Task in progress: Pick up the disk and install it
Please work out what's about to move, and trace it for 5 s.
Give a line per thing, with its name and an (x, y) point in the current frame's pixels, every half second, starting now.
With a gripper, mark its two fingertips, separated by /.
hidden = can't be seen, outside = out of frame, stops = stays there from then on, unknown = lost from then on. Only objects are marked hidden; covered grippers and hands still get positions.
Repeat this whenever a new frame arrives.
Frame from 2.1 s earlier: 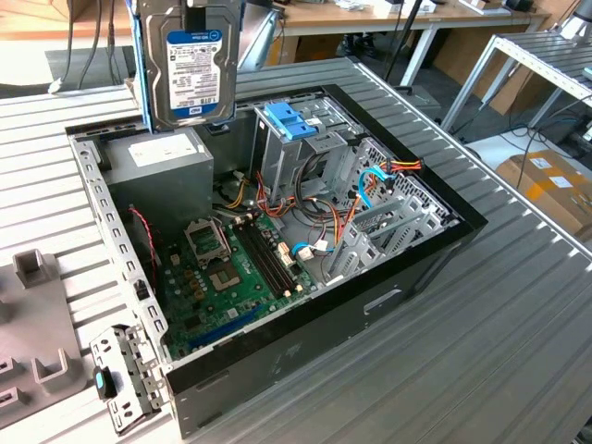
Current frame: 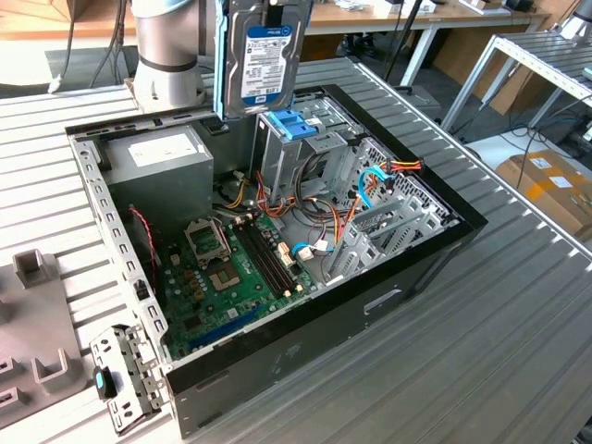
hard disk in blue caddy: (260, 54) (273, 52) (283, 51) (291, 50) (295, 50) (297, 50) (298, 50) (299, 50) (300, 50) (303, 50) (305, 50)
gripper: (258, 15)/(268, 25) (272, 14)/(282, 24) (285, 13)/(296, 23) (293, 13)/(304, 22) (298, 13)/(309, 22) (300, 13)/(311, 22) (300, 12)/(311, 22) (300, 12)/(311, 22) (301, 12)/(312, 22) (304, 12)/(315, 22) (306, 13)/(318, 22)

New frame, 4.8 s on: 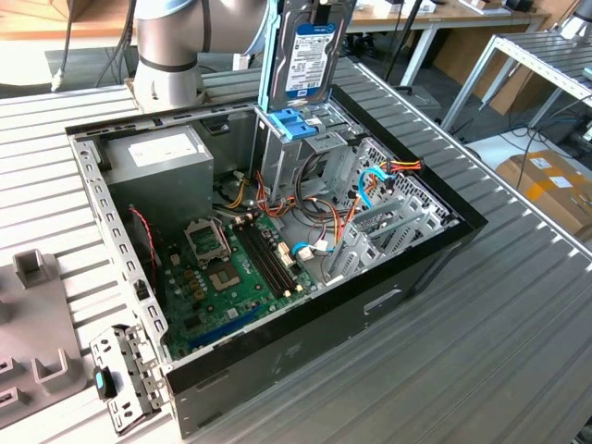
hard disk in blue caddy: (304, 50) (307, 51) (309, 51) (310, 53) (312, 54) (314, 56) (316, 58) (318, 61) (322, 64) (329, 71) (336, 78)
gripper: (305, 13)/(316, 22) (308, 13)/(319, 23) (309, 14)/(321, 23) (311, 15)/(322, 24) (312, 16)/(323, 25) (314, 18)/(326, 28) (316, 19)/(328, 29) (319, 22)/(330, 31) (323, 25)/(335, 35) (329, 30)/(341, 41) (336, 36)/(348, 46)

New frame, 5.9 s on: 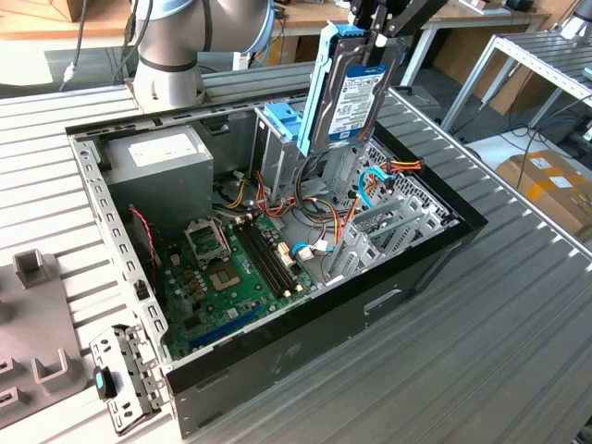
hard disk in blue caddy: (350, 90) (359, 92) (367, 93) (369, 95) (377, 101) (385, 111) (395, 121) (407, 133) (413, 139) (416, 142) (418, 142)
gripper: (356, 52)/(369, 64) (364, 56)/(378, 68) (374, 55)/(388, 67) (375, 56)/(389, 67) (383, 62)/(398, 74) (395, 72)/(410, 85) (404, 79)/(420, 93) (418, 90)/(435, 104) (429, 99)/(446, 114) (430, 100)/(448, 115) (434, 100)/(451, 114)

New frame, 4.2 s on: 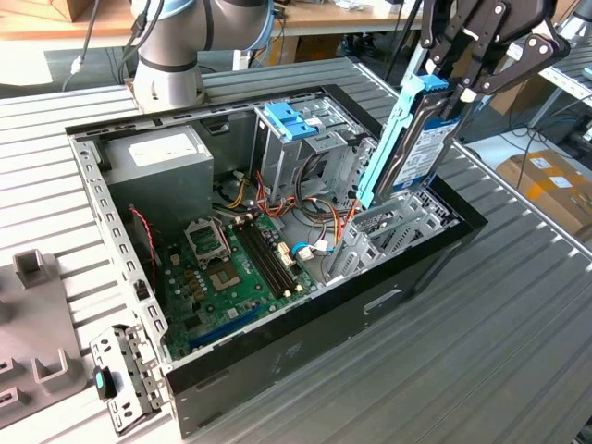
hard disk in blue caddy: (415, 142) (417, 142) (417, 143) (415, 148) (414, 151) (415, 155) (417, 160) (417, 161) (416, 163) stops
gripper: (430, 100)/(448, 115) (430, 100)/(448, 115) (434, 100)/(451, 115) (433, 105)/(449, 120) (431, 110)/(448, 125) (434, 113)/(450, 128) (436, 118)/(452, 133) (435, 120)/(452, 135) (433, 122)/(450, 137) stops

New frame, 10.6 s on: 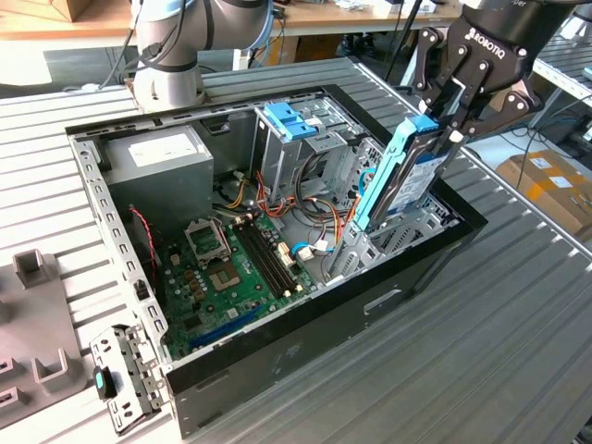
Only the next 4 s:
hard disk in blue caddy: (406, 175) (405, 177) (403, 179) (400, 185) (397, 191) (393, 198) (390, 204) (386, 212) (374, 239)
gripper: (423, 136)/(438, 151) (421, 138)/(437, 153) (420, 140)/(435, 155) (418, 143)/(433, 158) (415, 149)/(430, 164) (410, 159)/(424, 173) (403, 171)/(416, 185) stops

